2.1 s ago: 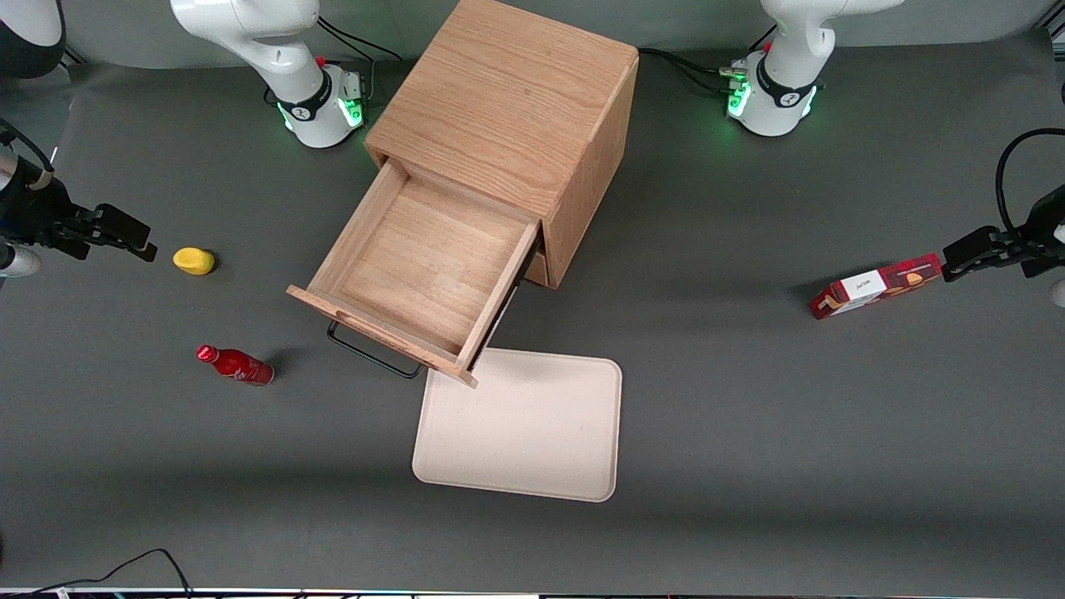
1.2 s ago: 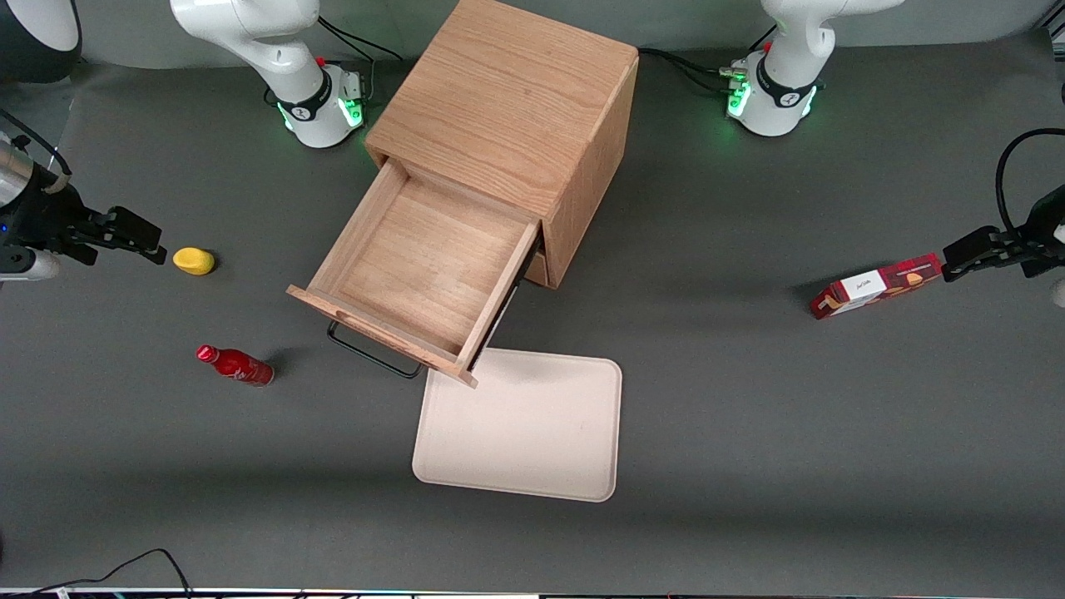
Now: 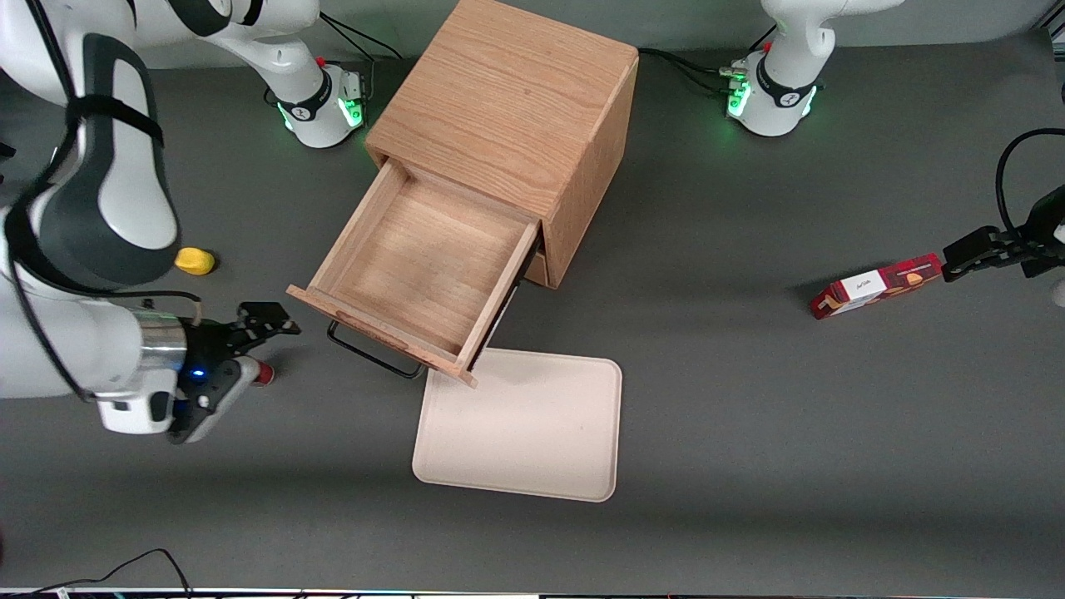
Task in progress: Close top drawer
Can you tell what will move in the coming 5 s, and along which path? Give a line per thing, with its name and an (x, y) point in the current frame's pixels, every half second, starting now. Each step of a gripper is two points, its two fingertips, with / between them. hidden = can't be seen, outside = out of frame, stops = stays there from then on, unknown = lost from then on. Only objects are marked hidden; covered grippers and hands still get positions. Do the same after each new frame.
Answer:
wooden top drawer: (421, 271) (421, 271) (421, 271) (421, 271) (423, 269) (426, 266) (432, 258) (437, 250) (443, 240) (449, 231) (454, 222)
gripper: (260, 373)/(297, 330) (302, 389)/(332, 345) (327, 385)/(353, 343) (333, 384)/(358, 341) (347, 381)/(372, 339) (353, 381)/(378, 339) (364, 376)/(389, 333) (372, 368)/(396, 325) (378, 355)/(403, 312) (383, 342)/(408, 298) (388, 332)/(412, 289)

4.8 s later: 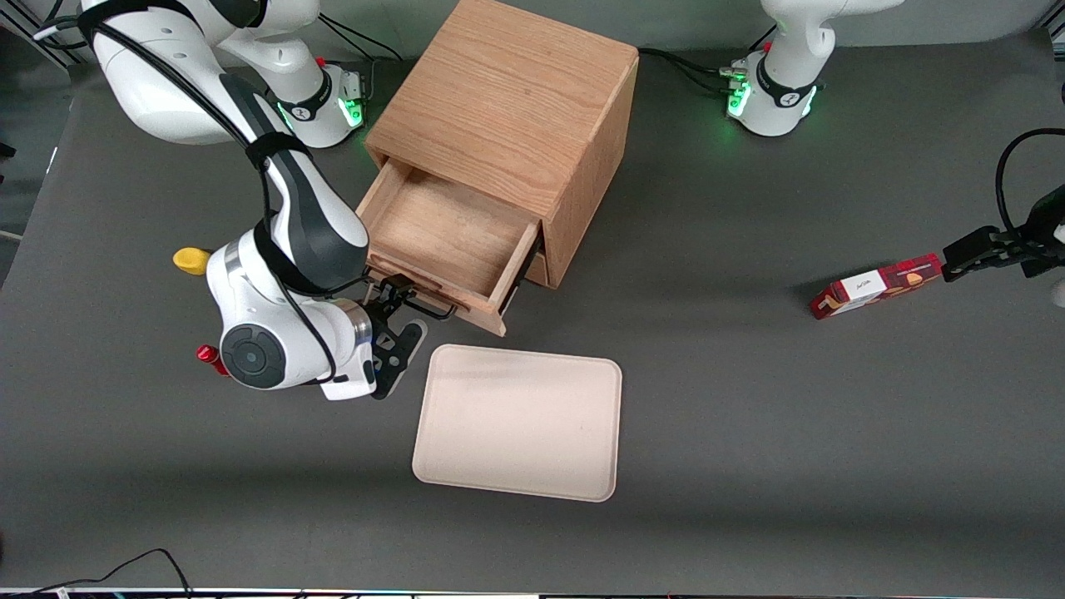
wooden top drawer: (453, 225) (457, 216) (463, 208) (469, 197) (476, 186) (483, 174) (486, 167) stops
gripper: (386, 336)/(411, 293) (392, 324)/(417, 281) (398, 314)/(424, 271) (409, 302)/(435, 260) (417, 287)/(443, 246) (425, 276)/(452, 235) (432, 267)/(459, 226) (437, 259)/(464, 219) stops

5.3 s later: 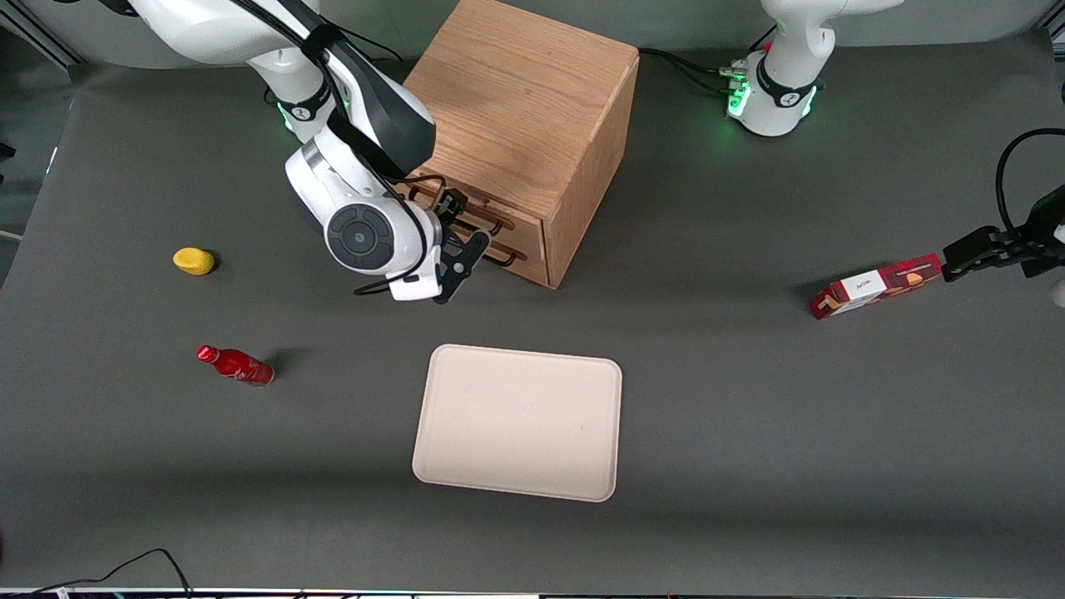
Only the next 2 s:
gripper: (428, 251)/(457, 210) (411, 238)/(442, 194) (325, 260)/(367, 220) (170, 263)/(232, 241) (99, 243)/(166, 239)

